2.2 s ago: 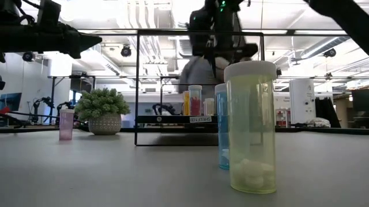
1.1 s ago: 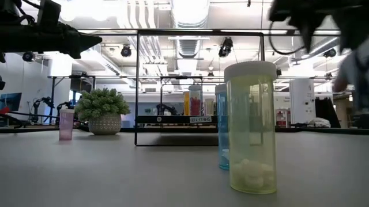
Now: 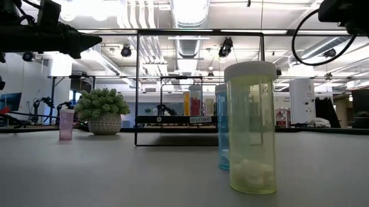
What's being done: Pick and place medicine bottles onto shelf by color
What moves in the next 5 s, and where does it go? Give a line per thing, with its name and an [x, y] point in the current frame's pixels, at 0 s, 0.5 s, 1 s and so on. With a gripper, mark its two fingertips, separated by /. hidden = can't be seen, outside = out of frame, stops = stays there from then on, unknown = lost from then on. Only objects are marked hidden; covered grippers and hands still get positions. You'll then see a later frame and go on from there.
wide orange pill bottle: hidden hidden hidden hidden hidden hidden hidden [366, 71] [332, 76] [283, 83] [246, 91]
robot's right gripper: outside outside outside outside outside outside outside outside [318, 73]/[348, 72] [273, 80]/[295, 80] [233, 87]/[252, 87]

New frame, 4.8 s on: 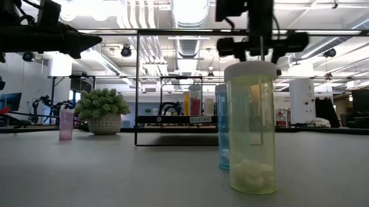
wide orange pill bottle: [259, 86] [232, 95] [219, 103] stops
robot's right gripper: [249, 83]/[269, 82] [222, 91]/[240, 91] [210, 97]/[226, 98] [208, 97]/[224, 98] [209, 98]/[226, 99] [209, 98]/[226, 99] [209, 98]/[227, 99] [208, 98]/[226, 99] [206, 98]/[229, 100] [215, 79]/[244, 81] [257, 38]/[295, 38]

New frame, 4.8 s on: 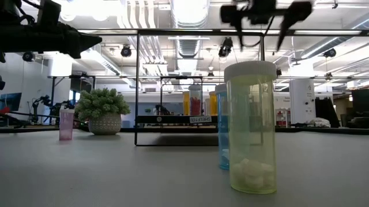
blue pill bottle: [231, 126] [231, 126] [231, 126] [231, 126] [231, 126] [231, 126] [232, 126] [233, 126] [235, 125] [240, 123] [245, 122]
robot's right gripper: [243, 52]/[277, 51] [304, 40]/[355, 35] [302, 51]/outside [268, 60]/[338, 62] [243, 65]/[324, 61] [221, 84]/[309, 77] [214, 87]/[308, 80] [225, 87]/[289, 82] [224, 97]/[276, 96] [216, 98]/[262, 97] [224, 101]/[254, 101]

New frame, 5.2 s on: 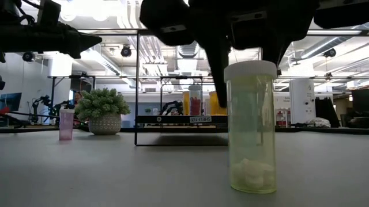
blue pill bottle: [247, 121] [304, 41] [354, 24] [307, 61] [260, 83] [235, 97] [230, 100] [226, 102] stops
robot's right gripper: [233, 99]/[262, 98] [299, 19]/[324, 16] [344, 19]/[368, 15] [300, 55]/[315, 53] [252, 82]/[263, 82] [225, 90]/[235, 91] [223, 92]/[233, 92] [220, 94]/[231, 94] [219, 94]/[230, 94] [216, 95]/[234, 95] [225, 73]/[244, 75]

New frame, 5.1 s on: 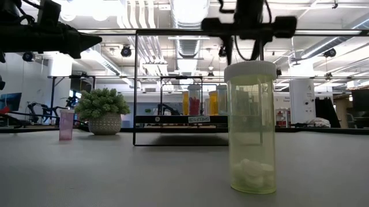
robot's left gripper: [101, 39]/[102, 40] [101, 39]/[102, 40] [101, 39]/[102, 40] [101, 39]/[102, 40] [101, 39]/[102, 40] [101, 39]/[102, 40] [101, 39]/[102, 40] [101, 39]/[102, 40] [97, 23]/[97, 20] [93, 14]/[92, 9] [90, 6]/[87, 0]
robot's right gripper: [231, 67]/[250, 68] [283, 43]/[307, 41] [344, 53]/outside [358, 72]/outside [336, 47]/outside [310, 32]/[336, 44] [306, 30]/[314, 42] outside outside stops

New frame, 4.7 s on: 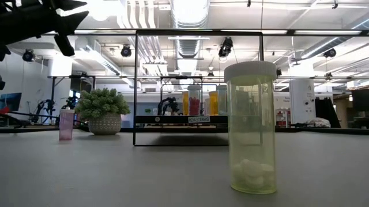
robot's left gripper: [90, 9]/[89, 4] [96, 1]/outside [117, 35]/[118, 29] [90, 91]/[94, 87] [98, 107]/[101, 102] [119, 80]/[122, 74] [64, 82]/[69, 78] [40, 90]/[50, 81] [62, 102]/[74, 96] [64, 117]/[75, 115] [66, 121]/[73, 121]
robot's right gripper: outside outside outside outside outside outside/[270, 1] outside/[268, 3] stops

